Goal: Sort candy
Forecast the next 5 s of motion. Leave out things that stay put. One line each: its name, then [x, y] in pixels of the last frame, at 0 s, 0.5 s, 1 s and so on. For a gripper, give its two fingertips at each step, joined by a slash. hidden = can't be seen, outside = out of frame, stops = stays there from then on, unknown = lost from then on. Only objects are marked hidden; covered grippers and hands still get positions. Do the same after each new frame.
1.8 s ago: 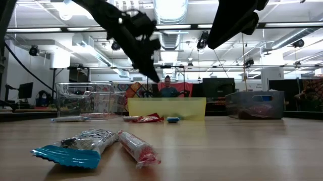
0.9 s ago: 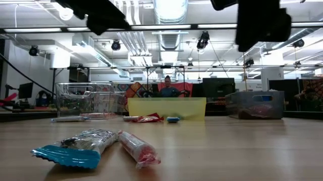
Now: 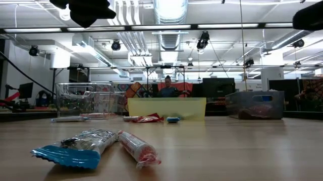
Smarties candy roll: hidden hidden hidden hidden hidden hidden hidden hidden hidden [136, 4] [102, 57]
robot's left gripper: [113, 15]/[108, 8] [112, 17]/[107, 10] [112, 16]/[107, 9] [114, 11]/[110, 4] outside outside outside outside outside outside [99, 64]/[99, 64]
robot's right gripper: outside outside outside outside [285, 44]/[285, 44] outside outside outside outside outside outside

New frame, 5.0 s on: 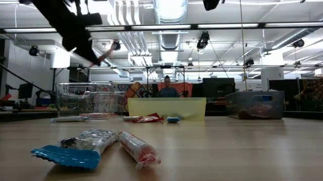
Smarties candy roll: [102, 57] [90, 82] [93, 110] [94, 115] stops
robot's left gripper: [99, 64]/[99, 64] [85, 87]/[85, 87] [83, 93]/[82, 95] [101, 58]/[100, 55] [77, 50]/[74, 47] [65, 70]/[60, 68] [62, 105]/[61, 108] [64, 114]/[64, 115] [60, 123]/[60, 123] [65, 102]/[65, 102] [70, 110]/[69, 112]
robot's right gripper: outside outside outside outside/[170, 3] [175, 9]/[178, 21] stops

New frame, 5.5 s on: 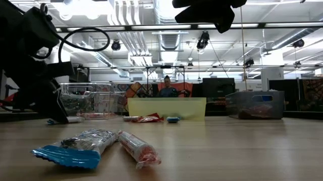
white and blue Hershey's bar: [66, 120] [79, 99] [98, 78] [131, 71] [144, 68] [146, 62] [146, 58] [150, 59] [166, 81] hidden hidden
robot's left gripper: [66, 119]/[65, 123] [67, 120]/[67, 121] [99, 71]/[99, 71] [134, 72]/[134, 73] [143, 66]/[143, 67] [147, 60]/[148, 61] [146, 59]/[148, 62] [119, 60]/[122, 64] [99, 29]/[100, 27] [95, 28]/[95, 27] [94, 31]/[93, 28]
robot's right gripper: [175, 8]/[177, 20] [175, 8]/[177, 20] [163, 19]/[170, 32] [155, 36]/[163, 48] [155, 53]/[163, 63] [157, 56]/[159, 58] [158, 55]/[158, 55] [160, 45]/[160, 45] [177, 75]/[177, 75] [179, 86]/[181, 86] [167, 70]/[172, 75]

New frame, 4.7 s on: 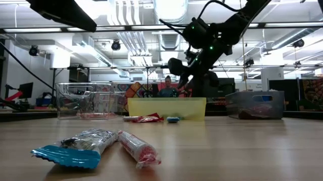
robot's left gripper: [95, 29]/[95, 27] [96, 26]/[93, 22] [99, 9]/[89, 5] [96, 11]/[83, 10] [96, 19]/[85, 21] [96, 19]/[85, 21] [96, 19]/[85, 21] [97, 17]/[86, 18] [95, 23]/[81, 23] [102, 7]/[86, 0] outside
robot's right gripper: [179, 87]/[184, 88] [160, 50]/[165, 58] [174, 34]/[180, 49] [247, 46]/[260, 59] outside outside outside outside outside outside outside

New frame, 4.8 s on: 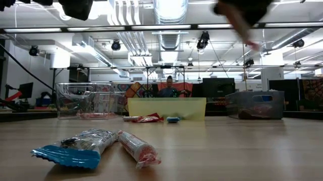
Smarties candy roll: [237, 23] hidden hidden hidden [98, 41] [92, 59] [88, 88] [89, 116] stops
robot's left gripper: outside outside outside outside [112, 31]/[113, 31] [87, 68]/[86, 68] [86, 80]/[85, 81] [85, 83]/[84, 84] [78, 61]/[76, 57] [11, 54]/[7, 47] outside
robot's right gripper: [226, 5]/[225, 9] outside outside outside outside outside/[159, 4] outside/[161, 8] outside/[162, 11] [158, 1]/[163, 14] outside/[164, 13] outside/[164, 12]

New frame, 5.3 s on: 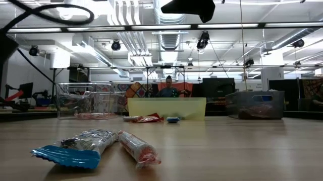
red Skittles packet: hidden hidden hidden [63, 38] [99, 35] [124, 34] [141, 21] [149, 20] [184, 41] [225, 62] [251, 74]
robot's left gripper: outside outside outside [53, 26]/[53, 26] [95, 4]/[95, 4] [115, 8]/[115, 8] outside [133, 4]/[129, 2] [122, 0]/outside [115, 4]/outside [117, 3]/outside
robot's right gripper: outside/[163, 11] outside/[163, 10] outside/[164, 9] outside outside/[169, 14] [151, 18]/[155, 32] [144, 9]/[145, 18] [150, 12]/[150, 12] [183, 39]/[183, 39] [234, 60]/[234, 60] [251, 78]/[251, 78]

